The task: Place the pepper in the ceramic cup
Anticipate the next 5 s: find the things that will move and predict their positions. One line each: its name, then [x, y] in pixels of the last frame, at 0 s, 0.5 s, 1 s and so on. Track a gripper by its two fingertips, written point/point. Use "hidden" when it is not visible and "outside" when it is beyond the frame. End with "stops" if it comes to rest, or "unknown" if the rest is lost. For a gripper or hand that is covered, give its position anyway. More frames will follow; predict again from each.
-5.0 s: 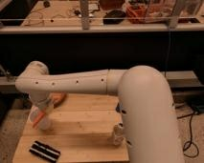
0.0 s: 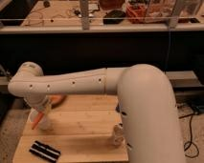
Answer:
robot's right gripper: [46, 113]/[44, 112] [46, 112]/[44, 111] [46, 112]/[45, 111] [47, 111]/[45, 110] [47, 111]/[45, 110] [47, 110]/[46, 110] stops

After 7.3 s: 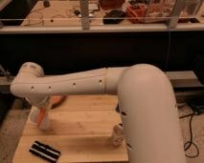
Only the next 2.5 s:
orange pepper: [41, 117] [37, 112] [36, 108] [35, 106] [37, 107] [40, 111]
robot's right gripper: [47, 108]/[45, 108] [39, 103]/[36, 103] [37, 101]/[35, 101] [40, 98]/[28, 102] [46, 95]/[19, 104] [46, 95]/[19, 103]

